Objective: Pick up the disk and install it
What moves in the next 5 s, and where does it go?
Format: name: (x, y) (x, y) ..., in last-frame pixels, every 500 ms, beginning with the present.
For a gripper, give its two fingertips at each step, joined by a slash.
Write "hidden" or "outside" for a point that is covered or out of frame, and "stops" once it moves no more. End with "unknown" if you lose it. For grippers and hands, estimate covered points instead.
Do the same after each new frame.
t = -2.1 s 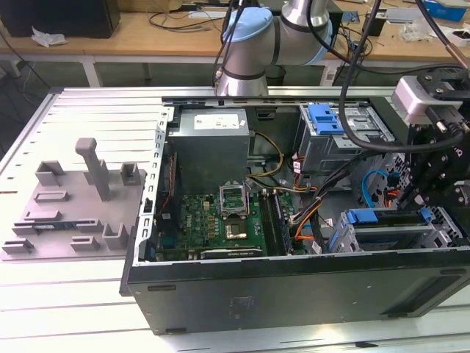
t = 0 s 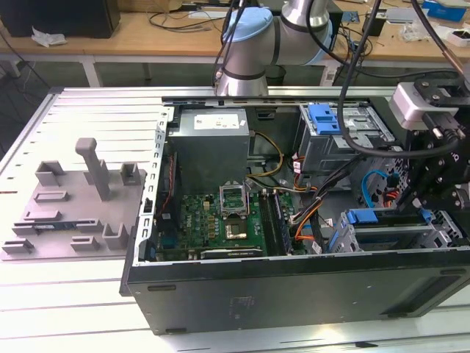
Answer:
gripper: (404, 203)/(406, 208) (402, 205)/(404, 209) (402, 206)/(404, 210) (402, 198)/(408, 211) (411, 184)/(417, 197) (418, 168)/(426, 180) (419, 165)/(427, 178) (419, 165)/(427, 178) (419, 165)/(427, 178) (420, 167)/(428, 178) (412, 159)/(420, 169)

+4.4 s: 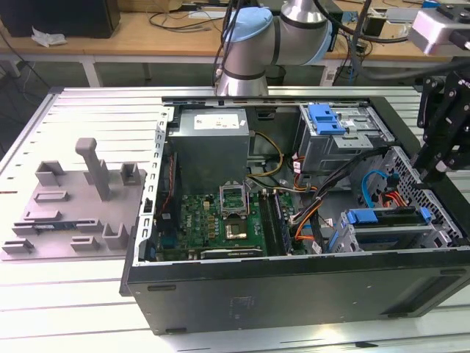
gripper: (419, 166)/(428, 178) (413, 160)/(422, 170) (408, 158)/(416, 167) (404, 160)/(412, 169) (400, 163)/(408, 172) (398, 164)/(406, 174) (397, 166)/(405, 175) (395, 167)/(403, 176) (392, 170)/(400, 179) stops

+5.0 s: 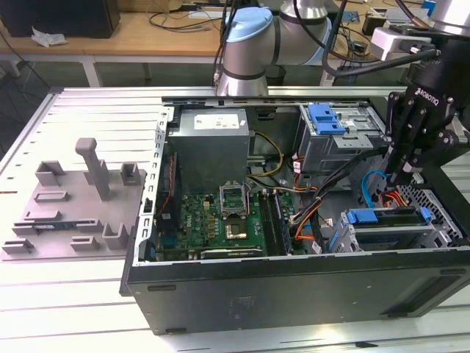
gripper: (390, 172)/(397, 182) (390, 173)/(397, 182) (391, 175)/(395, 180) (392, 176)/(393, 179) (392, 178)/(394, 180) (394, 181)/(396, 184) (396, 184)/(397, 187) (397, 185)/(398, 189) (399, 189)/(401, 193) (402, 191)/(404, 195) (404, 196)/(406, 199)

